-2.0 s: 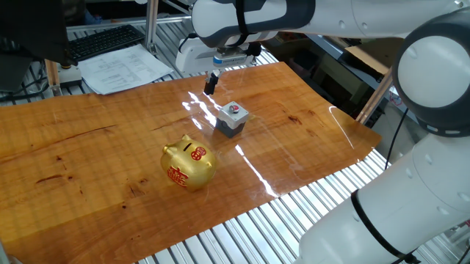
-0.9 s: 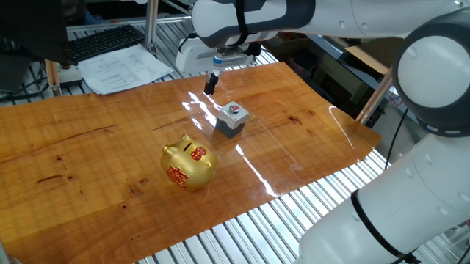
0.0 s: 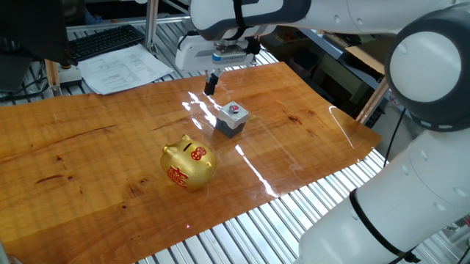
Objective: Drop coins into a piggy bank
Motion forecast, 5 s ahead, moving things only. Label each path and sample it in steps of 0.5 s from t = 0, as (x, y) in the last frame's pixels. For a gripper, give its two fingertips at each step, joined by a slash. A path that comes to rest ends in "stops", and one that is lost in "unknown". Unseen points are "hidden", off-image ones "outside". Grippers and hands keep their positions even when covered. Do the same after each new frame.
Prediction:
gripper: (209, 94)/(209, 94) (210, 87)/(210, 87) (215, 83)/(215, 83) (215, 83)/(215, 83) (215, 82)/(215, 82) (215, 83)/(215, 83) (215, 83)/(215, 83) (216, 84)/(216, 84) (221, 84)/(221, 84) (225, 85)/(225, 85) (230, 86)/(230, 86)

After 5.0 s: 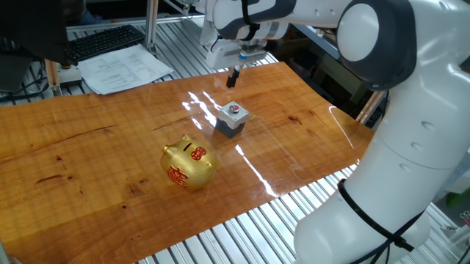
gripper: (230, 86)/(230, 86) (233, 90)/(233, 90) (233, 93)/(233, 93) (233, 95)/(233, 95) (233, 97)/(233, 97) (233, 97)/(233, 97) (233, 97)/(233, 97) (232, 98)/(232, 98) (232, 99)/(232, 99) (231, 102)/(231, 102) (231, 103)/(231, 103)

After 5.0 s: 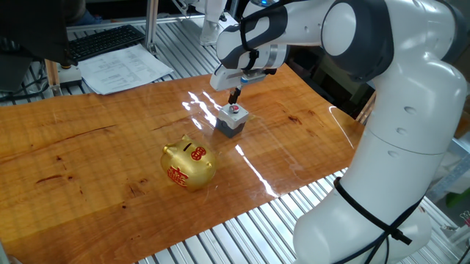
gripper: (231, 103)/(231, 103) (231, 103)/(231, 103) (231, 103)/(231, 103) (231, 103)/(231, 103) (240, 102)/(221, 109) stops

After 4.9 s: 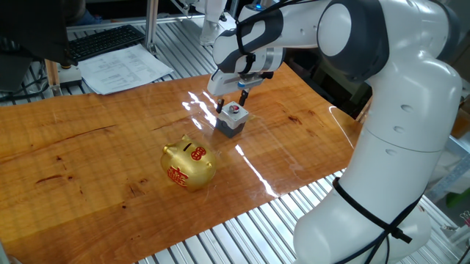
gripper: (239, 105)/(220, 112) (239, 105)/(220, 112) (239, 105)/(220, 112) (239, 105)/(220, 112) (239, 105)/(220, 112) (239, 105)/(220, 112) (230, 109)/(230, 109) (231, 107)/(231, 107) stops

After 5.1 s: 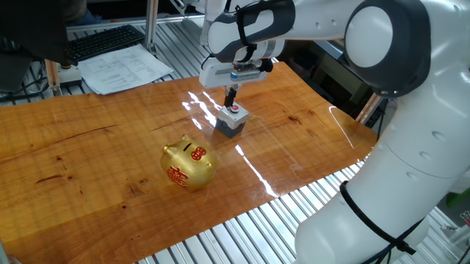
small silver coin: (228, 106) (226, 107) (226, 107) (226, 107) (224, 110) (221, 116) (217, 122) (211, 130) (207, 136) (200, 143) (196, 142)
gripper: (228, 105)/(228, 105) (226, 106)/(226, 106) (226, 106)/(226, 106) (226, 105)/(226, 105) (225, 109)/(225, 109) (221, 114)/(221, 114) (216, 121)/(216, 121) (210, 130)/(210, 130) (205, 136)/(205, 136) (200, 142)/(200, 142) (195, 141)/(195, 141)

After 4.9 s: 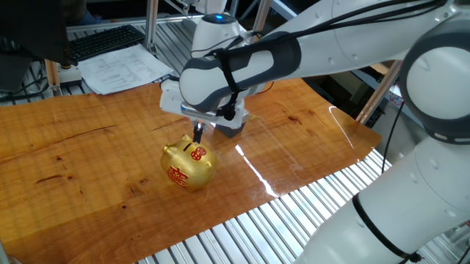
small silver coin: (197, 142) (193, 142) (191, 143) (189, 144) (189, 144) (188, 145) (187, 146) (187, 145) (187, 146) (187, 148) hidden
gripper: (197, 141)/(197, 141) (193, 141)/(193, 141) (191, 142)/(191, 142) (189, 142)/(189, 142) (189, 143)/(189, 143) stops

